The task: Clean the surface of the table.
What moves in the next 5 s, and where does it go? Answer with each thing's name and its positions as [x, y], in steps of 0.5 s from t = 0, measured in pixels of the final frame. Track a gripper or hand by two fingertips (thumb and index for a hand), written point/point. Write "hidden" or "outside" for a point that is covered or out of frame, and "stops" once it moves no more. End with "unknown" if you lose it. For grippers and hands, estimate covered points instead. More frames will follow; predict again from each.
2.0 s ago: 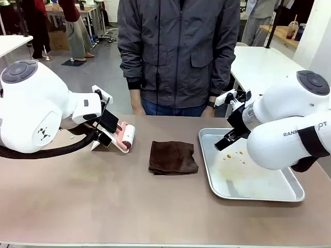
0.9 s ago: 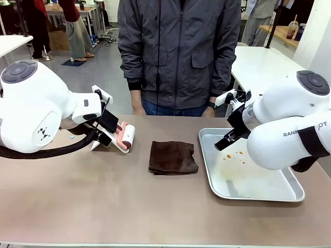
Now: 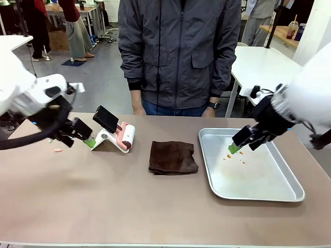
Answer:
robot's left gripper: [93, 146]/[73, 146] [50, 113]/[42, 128] outside/[3, 135] [1, 111]/[4, 136] [10, 107]/[10, 130] [50, 97]/[42, 116] [87, 97]/[74, 112] [95, 102]/[80, 115] [95, 102]/[80, 115] [105, 105]/[90, 117] [114, 110]/[98, 121]
robot's right gripper: [250, 149]/[231, 150] [276, 138]/[266, 121] [314, 131]/[313, 106] [323, 135]/[322, 110] [315, 134]/[311, 111] [267, 129]/[251, 115] [213, 139]/[190, 131] [206, 149]/[182, 141] [205, 150]/[180, 143] [198, 146]/[175, 143] [191, 149]/[169, 147]

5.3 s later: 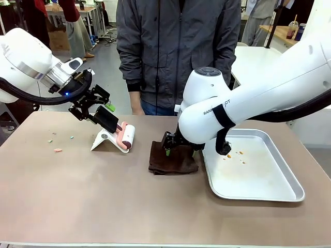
pink lint roller with black handle: [116, 129] [116, 129] [116, 129] [117, 128] [117, 123] [115, 111] [72, 112] [29, 113] [2, 114] [3, 119] [2, 120]
brown cloth: [173, 158] [173, 158] [172, 158] [172, 158] [171, 157] [174, 142] [210, 134] [247, 126] [286, 134] [302, 145] [304, 146]
robot's left gripper: [114, 112]/[99, 123] [110, 119]/[106, 122] [108, 119]/[107, 119] [110, 118]/[106, 120] [110, 114]/[107, 117] [105, 101]/[102, 105] [79, 104]/[78, 109] [20, 104]/[21, 109] outside outside outside
robot's right gripper: [190, 155]/[168, 153] [187, 158]/[173, 156] [186, 158]/[174, 156] [180, 157]/[178, 156] [180, 154]/[178, 153] [175, 130]/[173, 129] [188, 119]/[188, 116] [236, 112]/[236, 110] [295, 123]/[296, 120] [314, 136]/[315, 133] [313, 136]/[314, 134]

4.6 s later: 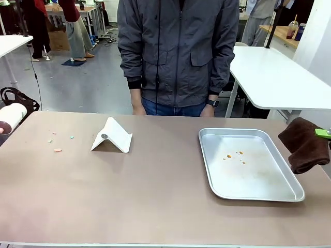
brown cloth: [304, 146] [304, 146] [304, 146] [304, 146] [304, 146] [301, 146] [288, 146] [274, 147] [262, 148] [254, 156] [244, 157]
hand on the left: [146, 117]/[142, 123] [146, 118]/[142, 124] [146, 118]/[142, 124] [146, 118]/[142, 125] [145, 118]/[141, 124] [145, 118]/[141, 124] [144, 118]/[140, 124] [143, 118]/[139, 124] [141, 118]/[138, 125] [135, 118]/[132, 125] [131, 119]/[128, 125]
hand on the right: [200, 118]/[203, 125] [201, 119]/[203, 125] [201, 119]/[203, 125] [207, 106]/[216, 117] [212, 102]/[225, 115] [213, 104]/[229, 119] [212, 105]/[227, 119] [210, 106]/[225, 120] [208, 106]/[223, 120] [203, 107]/[219, 120] [202, 99]/[200, 105]
robot's right gripper: [314, 136]/[315, 134] [313, 136]/[314, 134] [313, 136]/[314, 134] [313, 136]/[314, 134] [313, 136]/[314, 134] [312, 136]/[313, 134] [282, 142]/[282, 141] [273, 140]/[272, 140] [264, 142]/[262, 142] [252, 154]/[250, 154] [239, 156]/[237, 155]

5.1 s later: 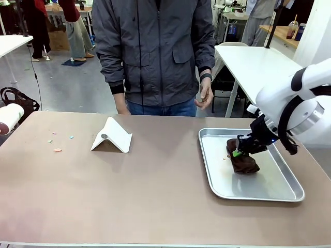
brown cloth: [242, 157] [227, 157] [226, 157] [233, 156] [251, 155] [263, 156] [259, 151] [245, 141] [267, 127] [295, 122] [311, 124]
hand on the left: [131, 119]/[128, 125] [131, 120]/[128, 127] [132, 120]/[129, 127] [134, 119]/[130, 125] [139, 116]/[135, 123] [145, 116]/[140, 123] stops
hand on the right: [202, 97]/[195, 102] [199, 117]/[202, 122] [199, 118]/[202, 123] [198, 118]/[201, 123] [197, 117]/[200, 123] [199, 117]/[202, 123] [200, 118]/[203, 124] [202, 119]/[205, 125] [204, 120]/[206, 126] stops
robot's right gripper: [236, 156]/[234, 155] [220, 156]/[218, 156] [216, 157]/[215, 157] [227, 154]/[225, 154] [248, 154]/[246, 154] [264, 155]/[262, 154] [256, 151]/[255, 150] [233, 138]/[232, 136] [270, 115]/[270, 112] [325, 111]/[326, 108] [328, 114]/[329, 111]

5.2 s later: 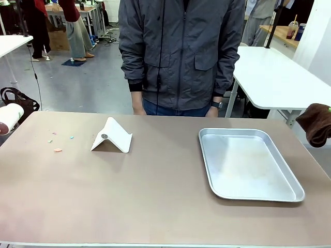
pink lint roller with black handle: [2, 120] [2, 120] [2, 120] [2, 120] [2, 123] [5, 131] [10, 137] [15, 142] [21, 142] [29, 140] [41, 138]
robot's left gripper: outside outside outside outside outside outside outside outside [1, 136]/outside [11, 135]/[9, 140] [25, 133]/[23, 138]

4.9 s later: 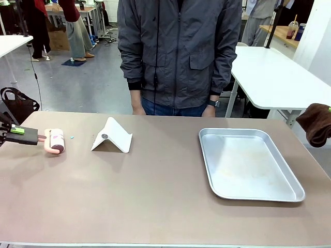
pink lint roller with black handle: [38, 138] [51, 136] [34, 127] [16, 118] [3, 110] hidden hidden hidden [11, 120] [17, 123] [19, 126]
robot's left gripper: [22, 134]/[20, 138] [38, 131]/[36, 135] [49, 129]/[46, 133] [25, 114]/[24, 119] outside outside outside outside outside [1, 119]/outside [6, 121]/[4, 125]

